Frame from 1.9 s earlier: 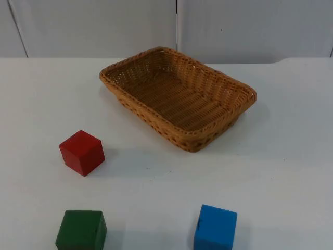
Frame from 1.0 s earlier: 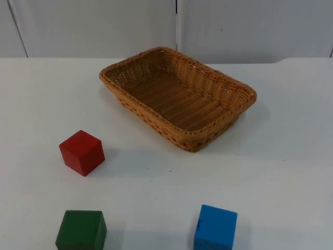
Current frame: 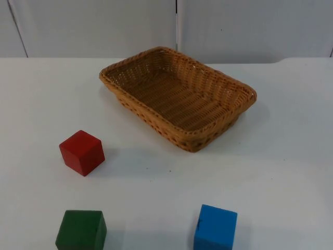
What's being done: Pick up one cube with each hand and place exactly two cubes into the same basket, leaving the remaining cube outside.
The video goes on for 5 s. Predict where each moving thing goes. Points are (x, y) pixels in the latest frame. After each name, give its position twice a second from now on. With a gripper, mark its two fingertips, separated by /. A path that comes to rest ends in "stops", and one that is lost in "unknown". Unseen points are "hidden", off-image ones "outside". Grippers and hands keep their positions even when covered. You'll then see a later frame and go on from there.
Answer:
robot's left gripper: outside outside outside outside outside outside outside/(29, 100) (11, 137)/(70, 152) (17, 150)/(76, 162) (34, 178)/(91, 190) (45, 198)/(100, 208)
robot's right gripper: outside outside outside outside outside (327, 20)/outside (244, 126)/(259, 80) (243, 140)/(255, 92) (243, 165)/(251, 116) (227, 220)/(231, 166) (213, 232)/(221, 181)

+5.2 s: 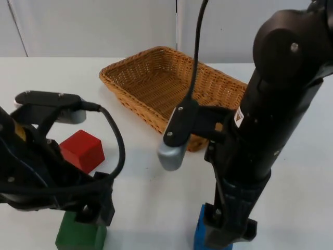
green cube: (82, 234) (82, 234) (82, 234) (82, 234) (79, 233) (74, 221) (67, 193) (57, 169) (53, 148) (57, 132) (65, 112)
blue cube: (215, 231) (215, 231) (215, 231) (215, 231) (215, 230) (214, 212) (213, 172) (216, 134) (215, 108) (209, 96) (205, 85)
robot's left gripper: (48, 205)/(102, 216) (53, 224)/(105, 236) (55, 227)/(106, 238) (55, 227)/(106, 238) (61, 228)/(100, 236) (63, 235)/(92, 240) (56, 178)/(87, 182) (39, 147)/(72, 152) (39, 147)/(71, 153) (37, 145)/(69, 151) (53, 105)/(85, 111)
robot's right gripper: (213, 236)/(221, 186) (209, 241)/(218, 191) outside/(220, 201) outside/(223, 212) outside/(224, 213) (219, 249)/(226, 223) (215, 176)/(224, 150) (222, 134)/(233, 107) (219, 131)/(233, 106) (218, 129)/(234, 107) (200, 103)/(219, 82)

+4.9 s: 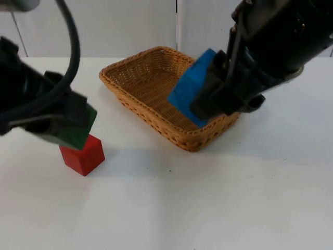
green cube: (61, 119) (79, 84) (98, 50) (114, 44) (130, 55) (131, 70) (137, 83) (145, 90) (148, 93) stops
blue cube: (203, 87) (212, 77) (221, 67) (205, 78) (194, 89) (191, 90) (189, 91) (185, 95) stops
robot's left gripper: (47, 113)/(79, 119) (75, 81)/(106, 88) (97, 40)/(124, 45) (110, 35)/(133, 41) (120, 48)/(139, 52) (127, 69)/(145, 71) (130, 77)/(148, 78) (131, 81)/(154, 82) (126, 29)/(156, 31) outside outside
robot's right gripper: (203, 108)/(221, 87) (241, 64)/(263, 52) (224, 69)/(245, 59) (197, 84)/(215, 75) (189, 97)/(206, 87) (185, 100)/(202, 91) (184, 98)/(201, 89) (182, 101)/(204, 90) (186, 31)/(211, 20) outside outside

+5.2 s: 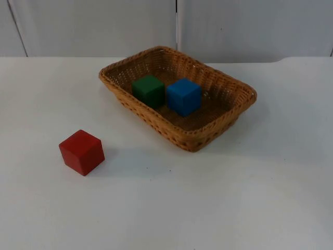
robot's right gripper: outside outside (260, 0)/outside outside outside outside outside outside outside outside outside

